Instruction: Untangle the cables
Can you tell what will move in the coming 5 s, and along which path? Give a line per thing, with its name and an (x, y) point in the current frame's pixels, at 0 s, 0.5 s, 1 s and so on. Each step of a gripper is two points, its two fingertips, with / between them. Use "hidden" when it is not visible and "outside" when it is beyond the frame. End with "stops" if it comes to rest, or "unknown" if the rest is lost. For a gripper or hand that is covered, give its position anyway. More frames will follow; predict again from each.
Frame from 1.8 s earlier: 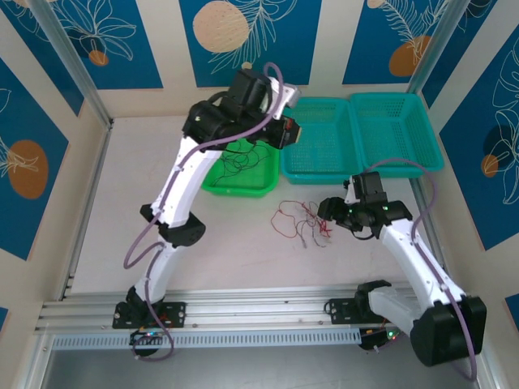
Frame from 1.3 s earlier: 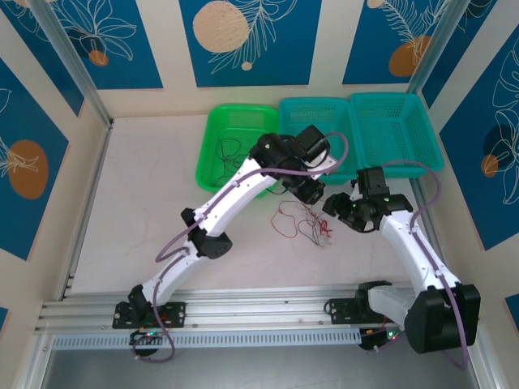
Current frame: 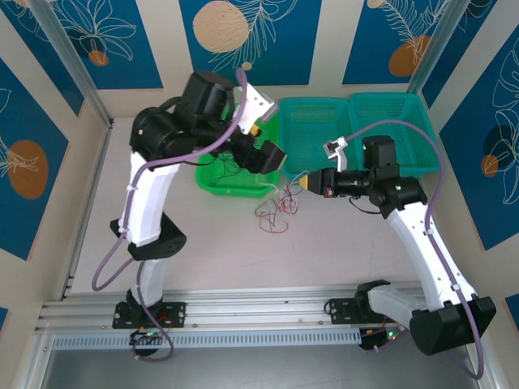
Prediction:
black cable: (276, 207) (274, 210) (266, 218) (264, 226) (262, 228) (258, 226) (256, 231) (258, 236) (263, 234) (278, 225) (278, 226)
long red cable: (274, 215) (279, 236) (277, 241) (275, 244) (272, 244) (262, 241) (253, 237) (257, 237) (263, 237) (284, 233) (283, 234)
knotted red cable: (288, 203) (283, 201) (272, 210) (268, 216) (260, 213) (233, 221) (218, 237) (230, 224) (235, 222) (248, 217) (248, 218)
white cable: (284, 188) (276, 189) (264, 201) (259, 207) (256, 197) (240, 196) (227, 216) (239, 213) (243, 212) (255, 211) (254, 212)
white cable: (282, 189) (275, 190) (263, 202) (259, 207) (254, 197) (236, 198) (224, 219) (236, 215) (241, 214) (252, 213) (252, 213)
white cable: (280, 191) (274, 192) (261, 203) (257, 209) (251, 199) (232, 199) (222, 221) (234, 216) (239, 215) (251, 215) (250, 215)
robot's left gripper: (261, 133)/(282, 155) (186, 151)/(213, 174) (217, 191)/(237, 209) (257, 186)/(268, 207) (265, 194)/(269, 198) (239, 208)/(244, 209) (234, 217)/(238, 219) (241, 220)/(244, 222) (231, 218)/(238, 220) (216, 224)/(232, 228) (237, 214)/(253, 215)
robot's right gripper: (301, 182)/(302, 182) (291, 185)/(291, 185) (274, 189)/(274, 189) (265, 196)/(265, 196) (264, 191)/(264, 191) (283, 168)/(284, 168) (272, 185)/(279, 181) (256, 214)/(268, 208) (259, 209)/(260, 209) (274, 203)/(275, 203) (277, 207)/(278, 207)

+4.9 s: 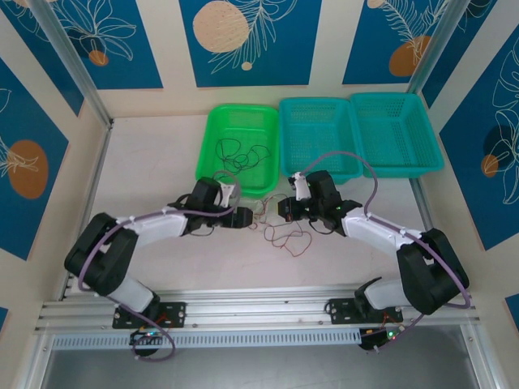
black cable: (278, 225) (277, 227) (275, 228) (274, 229) (285, 226) (326, 221) (322, 197) (284, 183) (246, 170) stops
long red cable: (284, 233) (281, 235) (277, 237) (274, 239) (254, 237) (223, 241) stops
knotted red cable: (248, 218) (246, 220) (244, 222) (242, 224) (222, 222) (188, 234) stops
white cable: (255, 211) (253, 213) (251, 214) (250, 216) (239, 213) (219, 222) stops
white cable: (252, 213) (250, 214) (248, 215) (247, 216) (232, 214) (203, 226) stops
white cable: (251, 215) (249, 216) (247, 217) (245, 218) (229, 217) (200, 231) stops
robot's left gripper: (236, 217)/(252, 218) (238, 211)/(252, 211) (240, 216)/(246, 217) (238, 218)/(238, 218) (215, 216)/(215, 216) (174, 226)/(174, 226) (174, 213)/(190, 212) (177, 176)/(197, 179) (173, 190)/(193, 189) (171, 234)/(194, 224) (183, 241)/(198, 233)
robot's right gripper: (277, 207)/(278, 207) (276, 205)/(277, 205) (278, 206)/(278, 206) (278, 206)/(279, 206) (303, 200)/(304, 200) (347, 193)/(348, 193) (323, 165)/(323, 165) (271, 105)/(272, 105) (233, 129)/(245, 131) (259, 138)/(274, 137) (267, 191)/(281, 186)

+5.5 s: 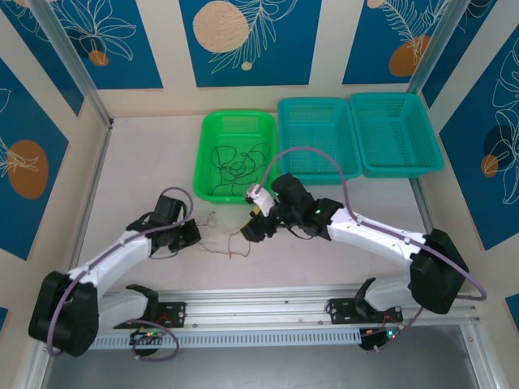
long red cable: (221, 241) (229, 243) (235, 246) (236, 248) (229, 244) (227, 240) (222, 237) (218, 232) (226, 230) (235, 230) (244, 233)
knotted red cable: (185, 236) (197, 220) (208, 207) (209, 206) (197, 206) (192, 209) (189, 213) (186, 216) (195, 206) (207, 198) (221, 194)
white cable: (222, 222) (225, 213) (230, 206) (235, 206) (247, 201) (282, 190) (336, 171) (386, 133) (372, 93) (355, 81) (333, 112)
white cable: (204, 228) (215, 213) (225, 201) (225, 202) (212, 201) (210, 200) (203, 206) (196, 209) (210, 196) (224, 187) (238, 184)
white cable: (202, 232) (213, 218) (223, 207) (222, 207) (208, 206) (204, 204) (199, 209) (193, 214) (206, 203) (219, 196) (233, 194)
robot's left gripper: (197, 237)/(198, 237) (206, 227)/(207, 227) (218, 220)/(218, 220) (221, 219)/(222, 219) (201, 220)/(201, 220) (194, 222)/(194, 222) (191, 224)/(192, 224) (192, 219)/(192, 219) (200, 208)/(200, 208) (223, 213)/(223, 213) (235, 211)/(236, 211)
robot's right gripper: (241, 229)/(251, 215) (249, 233)/(258, 219) (251, 227)/(258, 214) (244, 228)/(246, 225) (288, 200)/(288, 199) (352, 194)/(353, 195) (394, 166)/(394, 166) (391, 123)/(391, 123) (395, 52)/(395, 52) (357, 70)/(358, 70) (319, 126)/(333, 132)

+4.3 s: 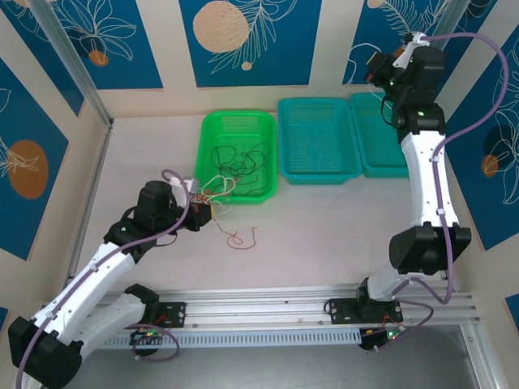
long red cable: (231, 229) (240, 232) (249, 235) (255, 237) (256, 237) (256, 238) (255, 242) (257, 243) (260, 241) (264, 242) (253, 240)
knotted red cable: (201, 199) (215, 196) (229, 192) (240, 191) (244, 193) (242, 197) (238, 207) (250, 213) (274, 221) (284, 224) (280, 217)
white cable: (364, 69) (342, 100) (320, 131) (307, 149) stops
white cable: (219, 188) (232, 185) (246, 182) (256, 183) (260, 186) (270, 183) (287, 183) (297, 181) (304, 174) (307, 171) (323, 165)
white cable: (214, 197) (228, 195) (241, 193) (251, 193) (255, 196) (250, 199) (243, 205) (248, 211) (256, 221) (260, 225) (248, 227)
robot's left gripper: (213, 210)/(213, 210) (233, 213)/(233, 213) (239, 204)/(240, 204) (248, 201)/(248, 201) (253, 206)/(253, 206) (242, 209)/(243, 209) (240, 217)/(240, 217) (227, 237)/(234, 239) (236, 230)/(253, 235) (255, 225)/(267, 229) (245, 227)/(245, 227)
robot's right gripper: (375, 56)/(375, 57) (332, 114)/(333, 114) (321, 107)/(342, 115) (286, 160)/(299, 156) (262, 185)/(271, 176) (287, 170)/(287, 170) (344, 161)/(344, 161) (340, 149)/(340, 149) (332, 141)/(332, 141) (328, 144)/(328, 144) (357, 137)/(357, 138)

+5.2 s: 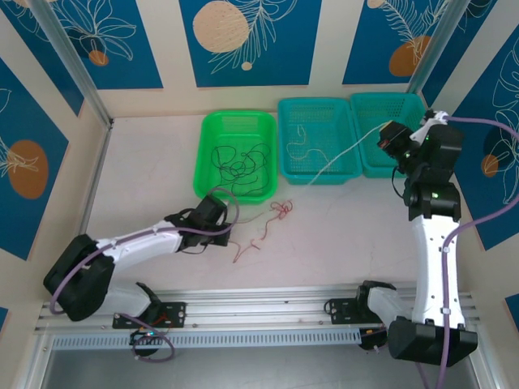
long red cable: (245, 237) (200, 233) (178, 230) (182, 230) (195, 231) (197, 231) (196, 231) (192, 234) (191, 235) stops
knotted red cable: (278, 213) (269, 210) (265, 209) (265, 209) (265, 209) (265, 209) (265, 209) (265, 209) (265, 209) (265, 209) hidden
white cable: (334, 160) (360, 141) (377, 128) (367, 117) (343, 105) (325, 135) hidden (319, 152) stops
white cable: (239, 227) (197, 230) (182, 232) (185, 229) (189, 224) (189, 223) (188, 223) (185, 225) (185, 227) (196, 225) (240, 210)
robot's left gripper: (225, 233)/(225, 233) (173, 240)/(173, 240) (156, 246)/(156, 246) (170, 236)/(170, 236) (180, 230)/(180, 230) (181, 226)/(181, 226) (178, 221)/(178, 221) (172, 227)/(172, 227) (172, 228)/(172, 228) (170, 230)/(170, 230) (166, 235)/(166, 235)
robot's right gripper: (387, 125)/(387, 126) (421, 111)/(421, 112) (432, 102)/(433, 103) (411, 56)/(411, 56) (372, 53)/(372, 54) (328, 103)/(346, 116) (271, 132)/(288, 133) (210, 212)/(226, 205) (191, 231)/(211, 222) (206, 225)/(206, 225) (268, 197)/(269, 197)

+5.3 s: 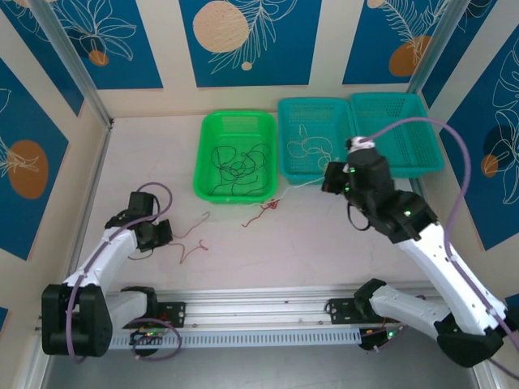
long red cable: (190, 237) (191, 233) (185, 231) (180, 231) stops
white cable: (288, 189) (318, 177) (354, 158) (356, 132) (326, 113) (319, 126) (311, 139) (307, 146) stops
robot's left gripper: (165, 238)/(165, 238) (167, 233)/(167, 233) (155, 234)/(164, 229) (139, 210)/(164, 197) (163, 176)/(187, 169) (204, 176)/(226, 180) (214, 177)/(236, 182) (220, 177)/(242, 187) (220, 181)/(241, 196) (221, 208)/(235, 231) (217, 218)/(230, 244)
robot's right gripper: (331, 166)/(331, 166) (386, 151)/(387, 151) (385, 121)/(385, 121) (394, 80)/(394, 80) (396, 4)/(396, 5) (359, 48)/(360, 48) (324, 116)/(333, 124) (325, 113)/(343, 125) (281, 205)/(297, 206) (267, 208)/(282, 200) (272, 206)/(273, 206)

